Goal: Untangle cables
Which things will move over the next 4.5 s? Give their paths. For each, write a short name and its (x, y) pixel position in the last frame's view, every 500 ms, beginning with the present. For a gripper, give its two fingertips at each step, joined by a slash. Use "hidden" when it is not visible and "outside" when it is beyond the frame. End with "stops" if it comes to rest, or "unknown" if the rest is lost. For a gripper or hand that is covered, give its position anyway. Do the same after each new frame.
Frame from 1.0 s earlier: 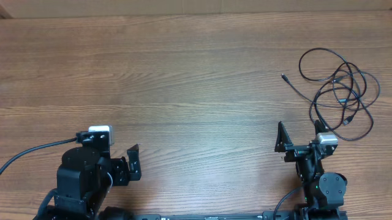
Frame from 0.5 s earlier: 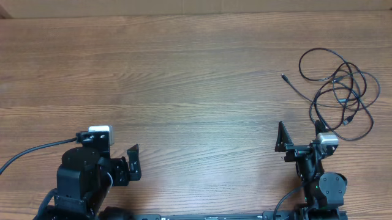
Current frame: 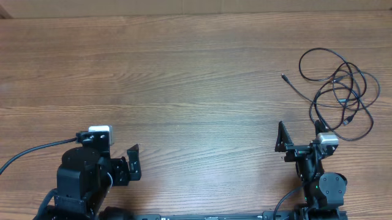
robot's left gripper: (99, 148)/(137, 147) (94, 144)/(131, 140) (101, 130)/(135, 129) (96, 122)/(131, 122) (100, 131)/(133, 128) stops

